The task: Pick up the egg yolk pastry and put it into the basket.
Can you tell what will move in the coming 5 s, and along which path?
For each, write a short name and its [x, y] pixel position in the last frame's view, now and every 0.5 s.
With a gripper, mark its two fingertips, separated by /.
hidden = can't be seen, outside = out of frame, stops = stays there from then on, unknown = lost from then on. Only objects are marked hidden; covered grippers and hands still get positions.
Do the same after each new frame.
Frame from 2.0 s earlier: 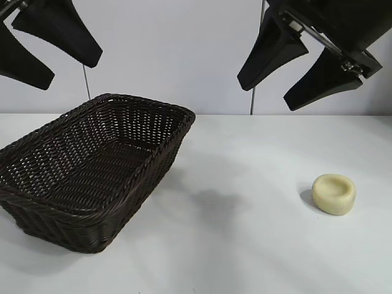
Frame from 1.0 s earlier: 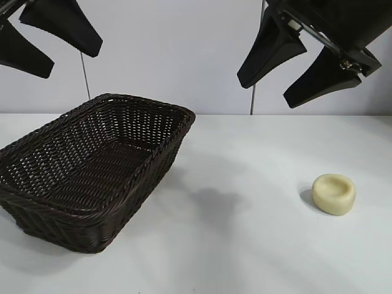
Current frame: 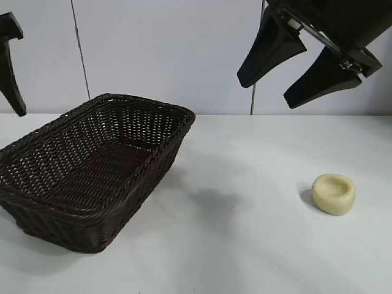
dark brown wicker basket: [94, 171] [94, 171] [94, 171] [94, 171] [96, 172] [100, 174] [111, 162] [116, 136] [128, 141] [139, 146] [149, 165]
left gripper: [23, 115]/[0, 126] [26, 149]/[0, 164] [30, 158]/[0, 178] [46, 160]/[0, 192] [41, 184]/[11, 208] [36, 209]/[22, 223] [35, 194]/[23, 208] [32, 163]/[20, 173] [43, 151]/[29, 160] [57, 151]/[44, 158] [72, 165]/[57, 172]

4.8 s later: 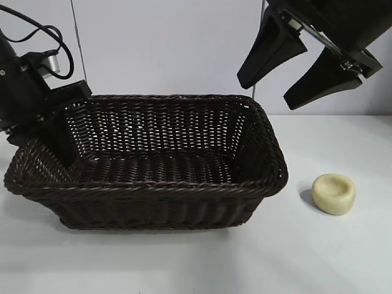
dark brown wicker basket: [149, 162] [149, 171] [149, 181] stops
left gripper: [70, 165]/[58, 171] [76, 166]/[56, 174] [83, 168]/[54, 177] [95, 156]/[33, 169] [81, 107]/[21, 119] [29, 93]/[6, 104] outside outside outside outside outside

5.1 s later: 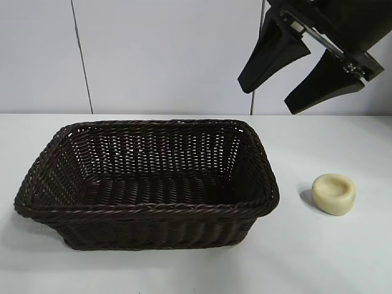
pale yellow egg yolk pastry: [334, 194] [334, 194] [334, 194] [334, 194] [334, 194] [334, 194] [334, 193] [338, 168] [325, 109] [261, 68] [172, 99]
right gripper: [244, 89]/[290, 110] [244, 89]/[291, 110] [268, 94]/[316, 113] [330, 101]/[379, 118] [325, 141]/[375, 156] [317, 174]/[366, 188] [327, 188]/[356, 191] [336, 166]/[354, 164] [322, 106]/[342, 106] [258, 65]/[280, 66] [170, 98]/[190, 99]

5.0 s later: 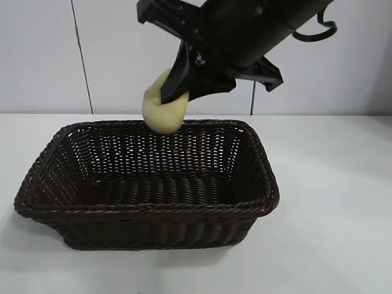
pale yellow egg yolk pastry: [165, 102] [168, 170] [171, 195] stops
right gripper: [164, 101]/[184, 102] [161, 163]/[185, 165] [138, 161]/[197, 173] [130, 151]/[197, 166] [115, 95]/[185, 117] [242, 104]/[293, 119] [360, 112]/[391, 122] outside outside outside outside

